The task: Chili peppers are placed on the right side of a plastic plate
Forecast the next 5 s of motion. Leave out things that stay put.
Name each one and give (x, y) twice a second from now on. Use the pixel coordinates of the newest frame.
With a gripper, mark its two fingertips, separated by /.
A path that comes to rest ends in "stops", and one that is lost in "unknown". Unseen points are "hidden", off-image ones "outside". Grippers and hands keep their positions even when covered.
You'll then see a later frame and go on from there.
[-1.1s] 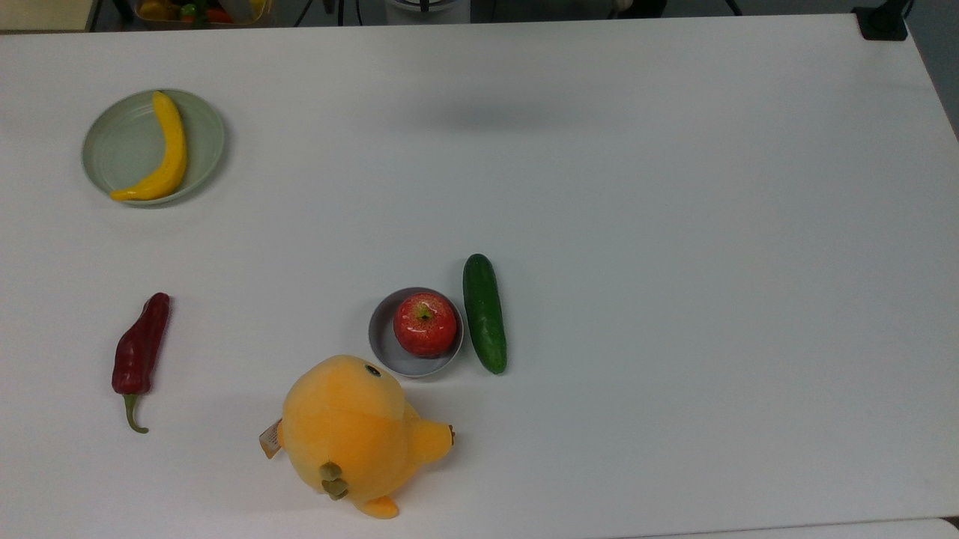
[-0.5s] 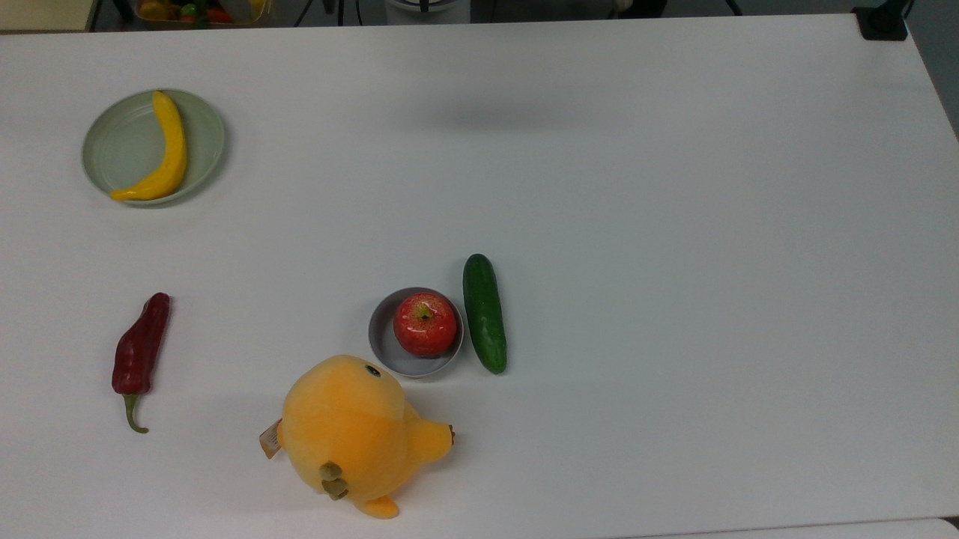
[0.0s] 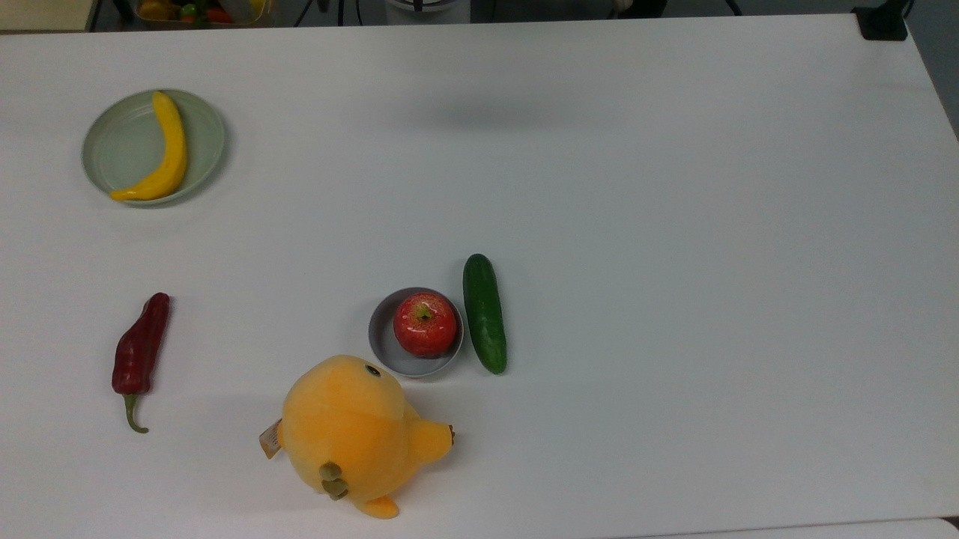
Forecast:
dark red chili pepper: (139, 353) (139, 353) (139, 353) (139, 353) (139, 353) (139, 355) (134, 363) (87, 298) (10, 150) (33, 115) (63, 119)
gripper: (329, 10)/(414, 9) (218, 67)/(307, 67) (93, 197)/(180, 207) (76, 276)/(154, 290) (107, 316)/(178, 328) (122, 333)/(177, 343) (131, 341)/(153, 345) (86, 278)/(110, 284) (0, 124)/(25, 127) (32, 89)/(53, 91) (43, 92)/(82, 95)

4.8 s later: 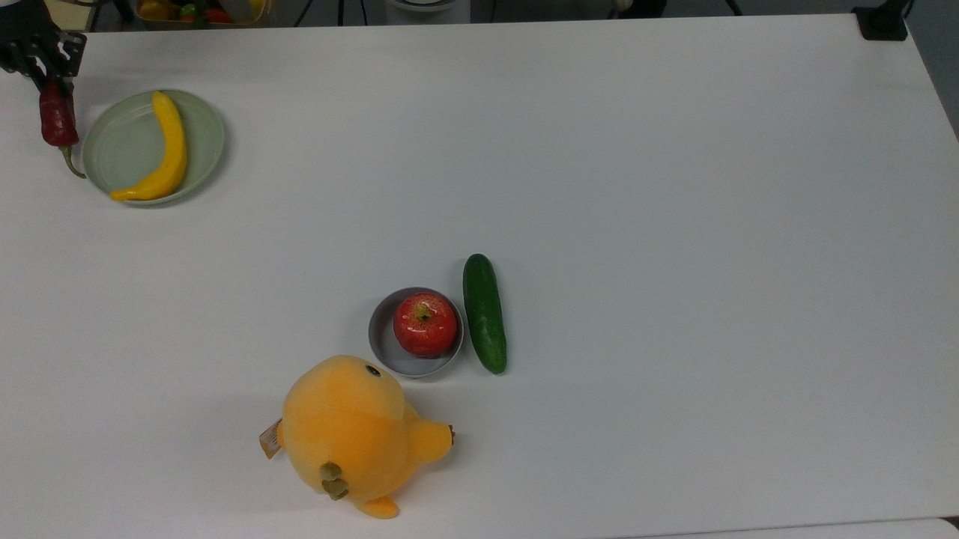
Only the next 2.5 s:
gripper: (52, 94)/(72, 95) (31, 89)/(91, 93) outside/(69, 45) outside outside (329, 24)/(413, 15)

